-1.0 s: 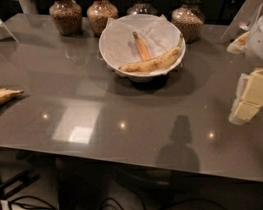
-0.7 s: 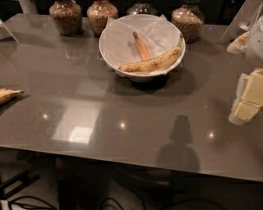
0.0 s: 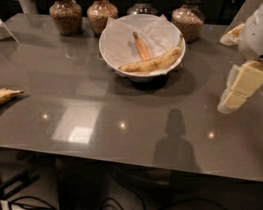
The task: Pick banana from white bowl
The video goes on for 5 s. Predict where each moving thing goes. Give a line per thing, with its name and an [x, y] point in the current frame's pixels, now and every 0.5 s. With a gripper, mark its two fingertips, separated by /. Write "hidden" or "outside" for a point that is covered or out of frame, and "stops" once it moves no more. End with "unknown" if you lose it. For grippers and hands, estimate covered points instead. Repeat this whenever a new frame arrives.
robot gripper: [223, 110]/[221, 42] [197, 87]/[200, 23] [175, 70]/[177, 9] [165, 64]/[166, 7] [160, 62]/[157, 13] [157, 61]/[152, 23] [157, 62]/[150, 36] [160, 64]/[152, 40] [164, 64]/[157, 44] [163, 67]/[156, 47] [162, 69]/[156, 50]

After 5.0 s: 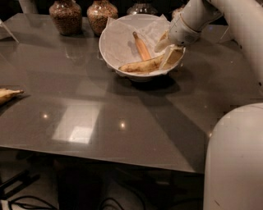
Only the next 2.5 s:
large spotted yellow banana: [155, 63] [155, 63] [155, 63] [155, 63] [153, 57] [152, 51]
small orange-tinted banana: [143, 50] [143, 49] [143, 49] [143, 50] [141, 58] [140, 64]
robot gripper: [162, 69]/[156, 50] [160, 70]/[155, 54] [158, 71]/[153, 57] [157, 71]/[152, 58] [159, 65]/[154, 51] [161, 59]/[156, 44]

